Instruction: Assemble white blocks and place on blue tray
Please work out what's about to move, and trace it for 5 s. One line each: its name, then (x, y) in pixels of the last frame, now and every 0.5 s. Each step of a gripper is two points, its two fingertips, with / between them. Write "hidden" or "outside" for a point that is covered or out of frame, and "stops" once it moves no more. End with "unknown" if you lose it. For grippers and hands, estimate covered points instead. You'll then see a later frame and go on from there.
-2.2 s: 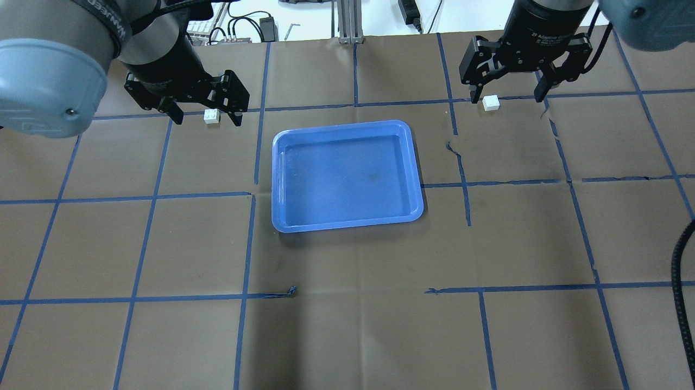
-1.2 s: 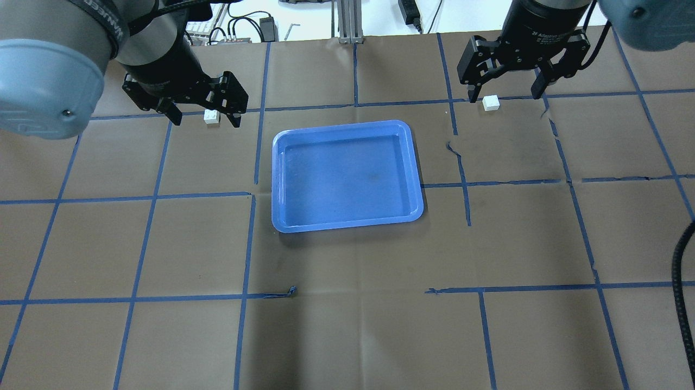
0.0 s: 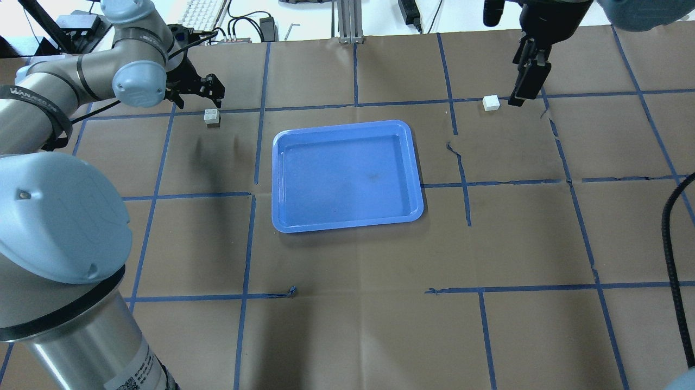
white block: (212, 117) (212, 117) (212, 117) (218, 109) (241, 109) (316, 141) (330, 179) hidden hidden hidden (339, 183)
white block: (491, 103) (491, 103) (491, 103) (491, 103) (491, 103) (491, 103) (491, 102) (495, 97) (499, 91) (485, 109) (465, 135)
robot's left gripper: (183, 104)/(217, 104) (194, 117)/(226, 118) (200, 115)/(222, 116) (203, 111)/(216, 111) (237, 101)/(250, 104) (314, 138)/(325, 146) (332, 170)/(335, 183) (338, 173)/(339, 186) (340, 176)/(340, 190) (330, 154)/(332, 190) (259, 149)/(274, 190)
robot's right gripper: (513, 103)/(518, 65) (545, 62)/(536, 27) (546, 63)/(537, 32) (527, 88)/(518, 59) (502, 111)/(494, 81) (498, 118)/(490, 88) (495, 118)/(488, 95) (492, 110)/(489, 99) (498, 99)/(495, 87) (495, 113)/(492, 100) (460, 144)/(459, 131)

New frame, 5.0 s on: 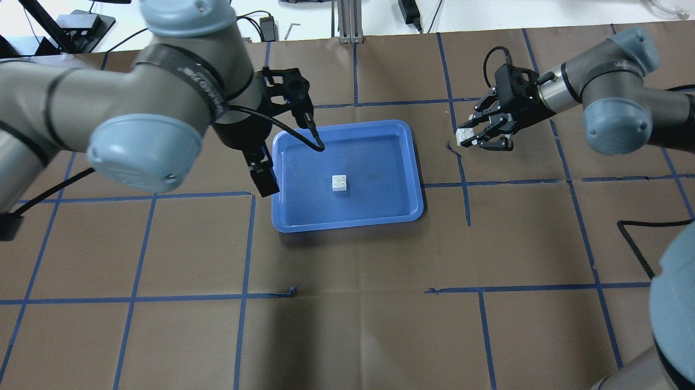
white block: (465, 135) (404, 147) (365, 159) (360, 171) (357, 178) (353, 181) stops
robot's left gripper: (259, 149)/(274, 190) (188, 153)/(230, 179) (137, 144)/(193, 144) (131, 142)/(188, 136) (143, 147)/(201, 137) (155, 149)/(212, 137) stops
robot's right gripper: (460, 144)/(459, 131) (393, 154)/(394, 141) (360, 167)/(361, 153) (357, 178)/(358, 164) (354, 187)/(355, 174) (350, 191)/(351, 178) stops

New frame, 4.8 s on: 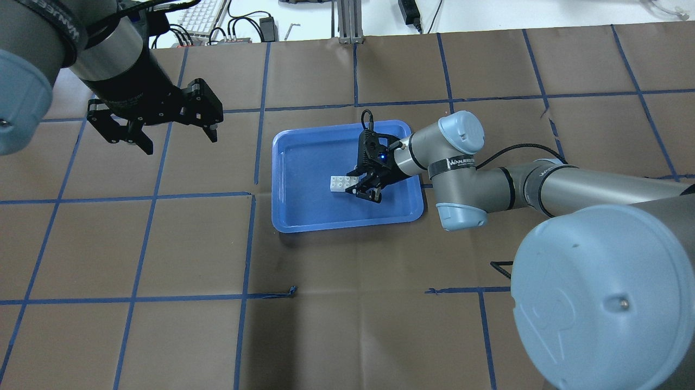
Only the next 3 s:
robot's right gripper: (348, 190)/(349, 177) (348, 192)/(350, 176) (349, 194)/(350, 173) (352, 183)/(358, 150) (372, 161)/(383, 129) (410, 138)/(431, 110) (437, 135)/(474, 115)

